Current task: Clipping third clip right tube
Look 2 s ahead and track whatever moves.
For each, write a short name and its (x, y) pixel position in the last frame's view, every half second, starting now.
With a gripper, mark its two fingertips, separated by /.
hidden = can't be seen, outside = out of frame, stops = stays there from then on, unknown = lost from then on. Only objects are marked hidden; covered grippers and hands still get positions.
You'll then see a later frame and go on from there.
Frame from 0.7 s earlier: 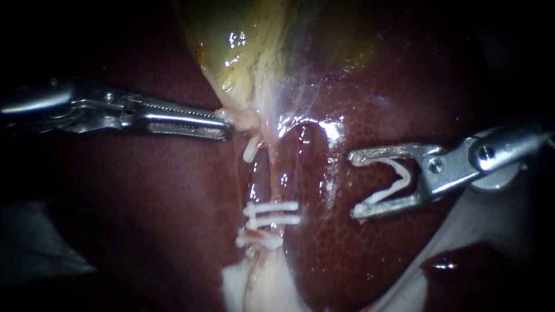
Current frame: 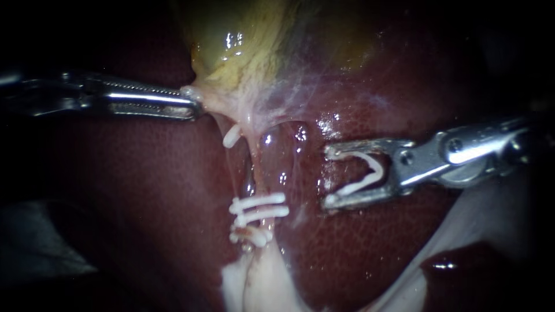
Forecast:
white surgical clip: (356, 176) (308, 159) (273, 168) (252, 174) (250, 174)
right gripper: (325, 151)/(323, 204) (284, 141)/(276, 182) (258, 149)/(244, 186) (222, 158)/(222, 194) (218, 160)/(219, 191)

